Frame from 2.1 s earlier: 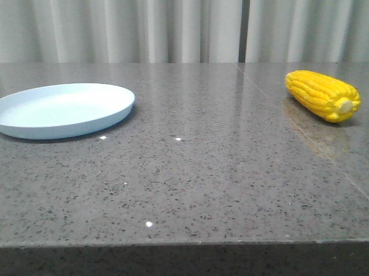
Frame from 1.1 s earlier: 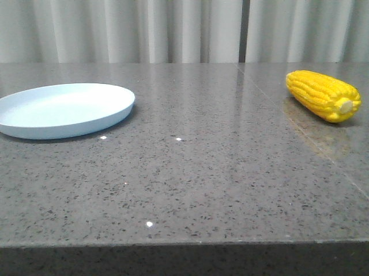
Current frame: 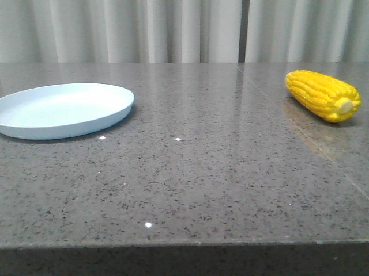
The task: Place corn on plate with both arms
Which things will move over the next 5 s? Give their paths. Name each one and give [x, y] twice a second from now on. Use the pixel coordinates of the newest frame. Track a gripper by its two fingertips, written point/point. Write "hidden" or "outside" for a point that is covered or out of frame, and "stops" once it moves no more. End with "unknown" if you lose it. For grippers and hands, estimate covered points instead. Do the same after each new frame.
light blue plate: [63, 110] [63, 110] [63, 110] [63, 110] [65, 111] [114, 98] [168, 94] [176, 116] stops
robot's left gripper: outside outside outside outside/[10, 70] outside/[19, 101] [37, 70]/[38, 70] [108, 87]/[109, 87] [79, 54]/[102, 47] outside outside outside

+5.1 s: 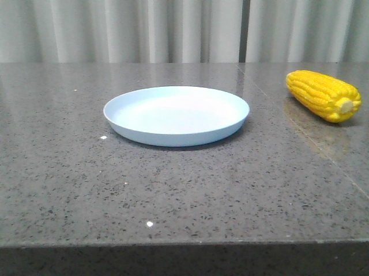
yellow corn cob: [323, 95] [323, 95] [323, 95] [323, 95] [325, 67] [263, 50] [206, 73] [189, 105] stops
robot's right gripper: outside outside [343, 13]/outside [297, 87]/[337, 92] [303, 86]/[328, 89] [234, 25]/[264, 32] [177, 86]/[208, 91] [169, 73]/[216, 82] outside outside outside

